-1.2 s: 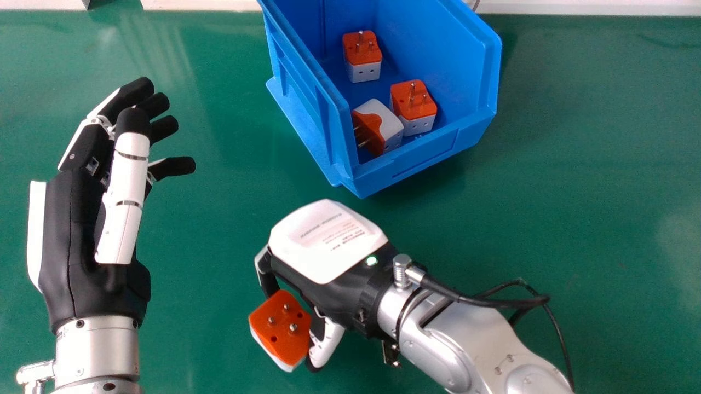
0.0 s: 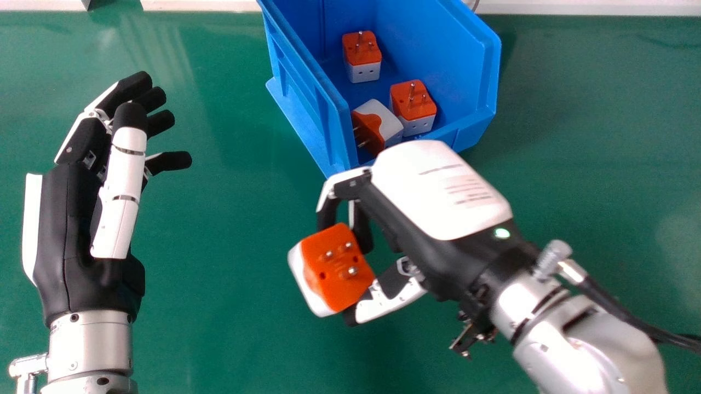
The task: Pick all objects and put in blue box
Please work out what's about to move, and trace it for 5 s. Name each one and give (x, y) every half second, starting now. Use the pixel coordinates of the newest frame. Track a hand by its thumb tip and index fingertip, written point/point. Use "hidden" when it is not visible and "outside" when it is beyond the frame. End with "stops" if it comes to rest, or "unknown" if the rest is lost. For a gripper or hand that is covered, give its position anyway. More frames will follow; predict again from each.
orange and white plug adapter: (330, 270) (382, 190) (388, 132) (388, 89) (390, 68) (389, 68) (387, 81) (350, 76) (340, 74) stops
left robot hand: (130, 108)/(145, 79) (134, 107)/(146, 77) (132, 105)/(144, 75) (126, 105)/(143, 78) (122, 111)/(144, 89) (123, 119)/(145, 97) (124, 122)/(145, 101) (126, 121)/(147, 101) (125, 119)/(147, 101) (126, 120)/(148, 101) (135, 126)/(154, 104)
right robot hand: (348, 317)/(325, 235) (392, 237)/(381, 155) (391, 177)/(390, 101) (389, 131)/(390, 60) (397, 107)/(393, 40) (397, 105)/(392, 40) (392, 116)/(392, 53) (369, 111)/(389, 18) (364, 109)/(385, 7) (375, 109)/(390, 4) (404, 134)/(421, 9)

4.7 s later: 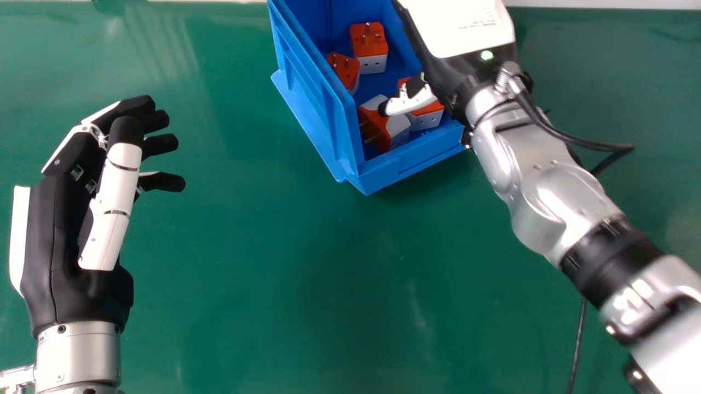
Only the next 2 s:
left robot hand: (127, 121)/(149, 102) (140, 129)/(157, 105) (146, 142)/(153, 113) (142, 158)/(138, 121) (143, 163)/(135, 127)
right robot hand: (381, 108)/(392, 2) (419, 151)/(440, 13) (472, 209)/(526, 127) (577, 185)/(589, 140) (581, 178)/(585, 131)

